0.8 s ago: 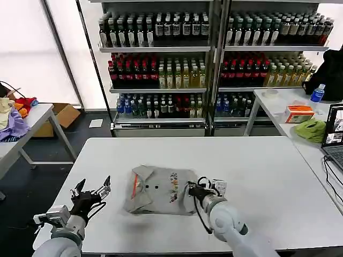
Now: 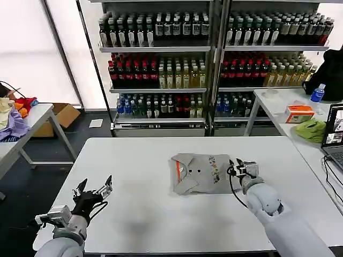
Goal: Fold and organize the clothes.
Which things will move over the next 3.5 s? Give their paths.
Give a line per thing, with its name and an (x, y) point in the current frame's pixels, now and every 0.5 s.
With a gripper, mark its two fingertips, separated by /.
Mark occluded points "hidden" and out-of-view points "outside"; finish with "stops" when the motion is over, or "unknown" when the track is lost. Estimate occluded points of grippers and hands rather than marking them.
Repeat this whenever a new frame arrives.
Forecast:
robot's left gripper: (90, 178)/(111, 175) (95, 181)/(115, 178) (98, 184)/(118, 182) (99, 187)/(119, 185) (99, 188)/(119, 186) (99, 187)/(119, 185) (92, 176)/(113, 174) (85, 170)/(107, 167)
robot's right gripper: (224, 160)/(241, 157) (219, 177)/(236, 174) (222, 185)/(239, 185) (220, 181)/(238, 183) (216, 179)/(233, 181) (220, 184)/(236, 186) (238, 156)/(258, 157) (254, 158)/(277, 158)

